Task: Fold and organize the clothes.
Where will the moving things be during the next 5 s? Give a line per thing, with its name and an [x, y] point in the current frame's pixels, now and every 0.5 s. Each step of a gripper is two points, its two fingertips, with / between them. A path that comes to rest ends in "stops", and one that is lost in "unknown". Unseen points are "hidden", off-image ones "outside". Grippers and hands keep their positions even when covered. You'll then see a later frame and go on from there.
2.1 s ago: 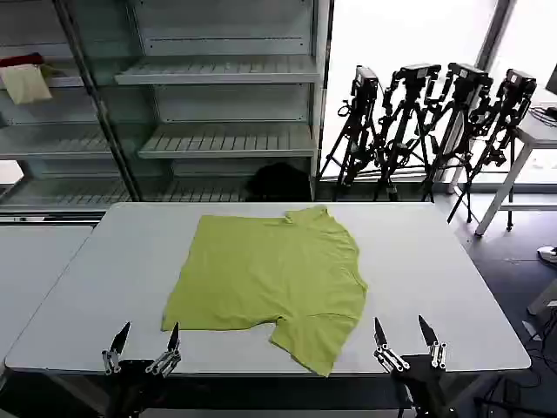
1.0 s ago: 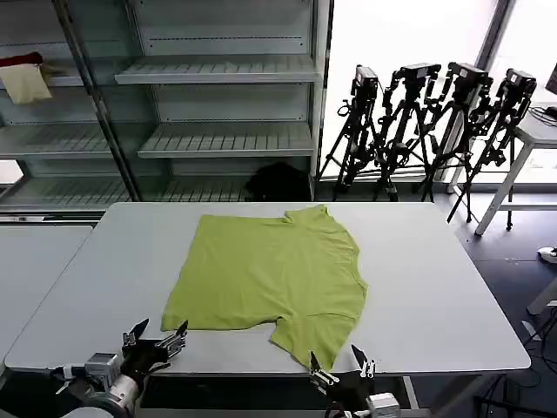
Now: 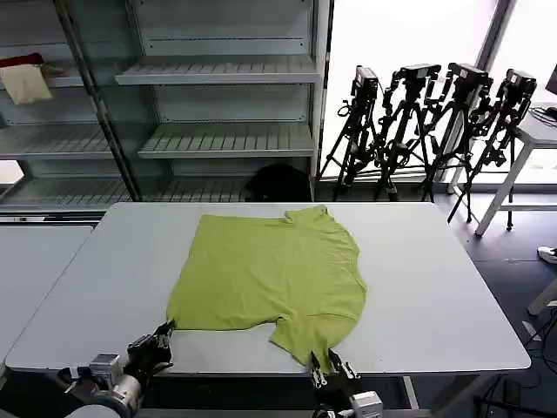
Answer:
green T-shirt: [273, 279] [273, 277] [274, 274] [275, 270] [276, 269] [277, 271] [278, 271] [277, 271] [277, 271] [276, 264] [275, 255]
robot's left gripper: [174, 325]/[174, 325] [175, 317]/[175, 317] [171, 294]/[171, 294] [178, 273]/[178, 273] [177, 271]/[177, 271] [182, 280]/[182, 280] [180, 283]/[180, 283] [180, 282]/[180, 282] [179, 282]/[179, 282] [178, 277]/[178, 277] [178, 278]/[178, 278]
robot's right gripper: [320, 345]/[320, 345] [330, 323]/[330, 323] [341, 281]/[341, 281] [338, 258]/[338, 258] [312, 305]/[344, 299] [319, 335]/[352, 331] [326, 330]/[354, 329] [335, 332]/[335, 332] [336, 320]/[336, 320] [344, 286]/[344, 286] [348, 257]/[348, 257]

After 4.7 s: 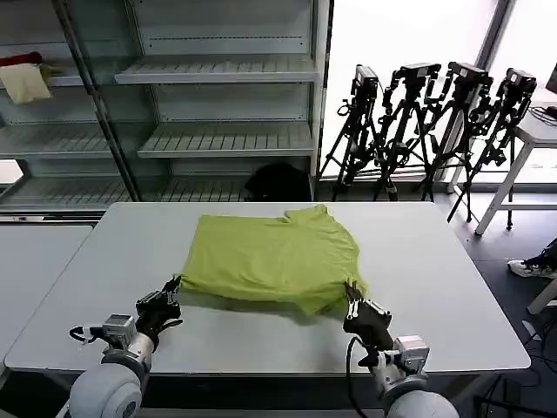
robot's left gripper: [179, 279]/[179, 279] [179, 273]/[179, 273] [190, 252]/[190, 252] [187, 243]/[187, 243] [191, 259]/[192, 259] [190, 262]/[192, 262] [163, 253]/[194, 258] [166, 267]/[196, 270] [172, 276]/[201, 278] [193, 281]/[193, 281] [198, 282]/[198, 282]
robot's right gripper: [348, 271]/[348, 271] [347, 249]/[347, 249] [342, 243]/[342, 243] [346, 245]/[346, 245] [348, 260]/[348, 260] [338, 272]/[366, 267] [348, 272]/[378, 269] [343, 277]/[373, 274] [335, 285]/[358, 280] [340, 289]/[354, 286] [347, 287]/[347, 287]

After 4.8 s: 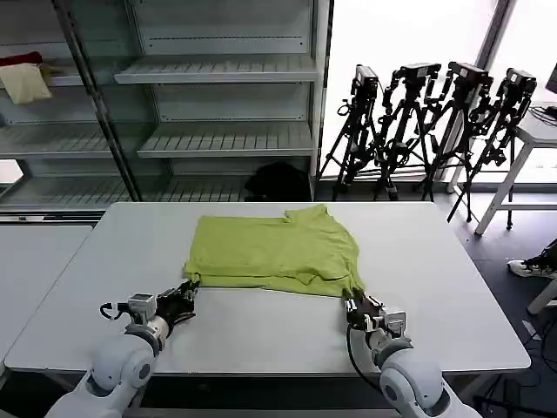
green T-shirt: [275, 252] [274, 254] [272, 260] [270, 285] [273, 308] [276, 315] stops
robot's left gripper: [196, 283]/[196, 283] [196, 280]/[196, 280] [183, 287]/[183, 287] [174, 320]/[174, 320] [138, 346]/[177, 347] [133, 336]/[175, 338] [163, 287]/[200, 292] [182, 266]/[213, 272] [181, 263]/[209, 266] [185, 266]/[198, 267] [192, 275]/[192, 275]
robot's right gripper: [347, 289]/[347, 289] [350, 285]/[350, 285] [356, 297]/[356, 297] [365, 332]/[365, 332] [358, 351]/[390, 337] [369, 339]/[405, 327] [355, 270]/[387, 261] [320, 240]/[346, 231] [310, 245]/[334, 236] [307, 253]/[329, 243] [315, 257]/[317, 256]

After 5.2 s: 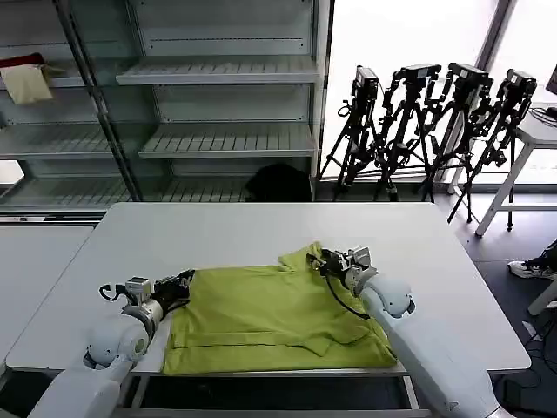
green T-shirt: [276, 315] [276, 315] [276, 313] [278, 315] [280, 323] [282, 330] [284, 334] stops
robot's left gripper: [193, 277]/[193, 277] [195, 266]/[195, 266] [192, 261]/[192, 261] [193, 265]/[193, 265] [186, 275]/[186, 275] [185, 296]/[185, 296] [185, 310]/[185, 310] [188, 316]/[189, 317] [191, 320]/[192, 320] [173, 316]/[205, 327] [164, 316]/[197, 327]
robot's right gripper: [316, 258]/[316, 258] [314, 255]/[314, 255] [316, 248]/[316, 248] [328, 249]/[328, 249] [330, 265]/[330, 265] [334, 286]/[334, 286] [337, 309]/[337, 309] [341, 315]/[341, 315] [356, 312]/[357, 312] [366, 307]/[400, 308] [378, 301]/[414, 303]

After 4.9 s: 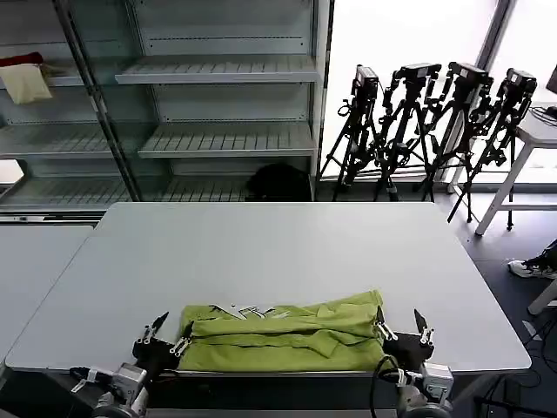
green T-shirt: [285, 336] [285, 336] [285, 336] [287, 336] [288, 336] [290, 336] [265, 327] [208, 314] [174, 309] [184, 309] [203, 309]
robot's left gripper: [164, 315]/[197, 326] [157, 317]/[193, 324] [172, 319]/[206, 318] [173, 324]/[205, 319] [198, 331]/[198, 331] [203, 324]/[203, 324] [182, 302]/[182, 302] [132, 285]/[132, 285] [75, 278]/[76, 278] [150, 274]/[150, 274] [222, 285]/[225, 286]
robot's right gripper: [379, 303]/[415, 305] [378, 290]/[415, 289] [396, 282]/[431, 279] [410, 280]/[445, 277] [413, 277]/[448, 275] [410, 275]/[445, 273] [407, 274]/[441, 271] [404, 273]/[439, 270] [403, 271]/[437, 268] [399, 271]/[433, 267] [395, 273]/[429, 269]

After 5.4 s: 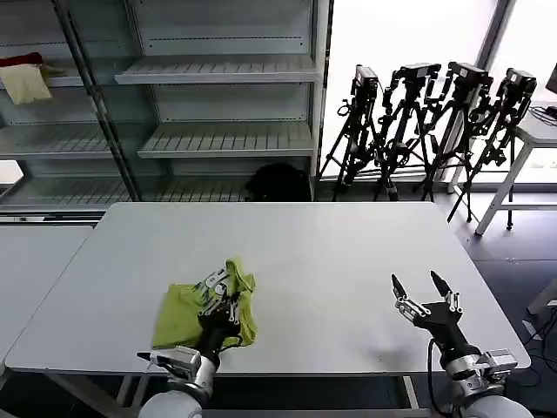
green T-shirt: [206, 310] [206, 311] [208, 312] [213, 313] [213, 313] [213, 313] [215, 313] [209, 311] [143, 282] [131, 269] [178, 278]
robot's left gripper: [237, 285]/[243, 286] [219, 284]/[250, 292] [218, 285]/[250, 294] [202, 274]/[236, 281] [165, 300]/[197, 300] [159, 306]/[189, 302] [183, 309]/[183, 309] [185, 310]/[185, 310] [132, 280]/[132, 280] [95, 235]/[95, 235] [204, 285]/[205, 286]
robot's right gripper: [394, 273]/[428, 269] [393, 273]/[427, 269] [392, 274]/[426, 271] [393, 275]/[427, 271] [391, 275]/[426, 270] [392, 276]/[426, 272] [393, 275]/[427, 271] [392, 273]/[427, 269] [387, 271]/[421, 266] [385, 270]/[418, 265] [380, 271]/[413, 266]

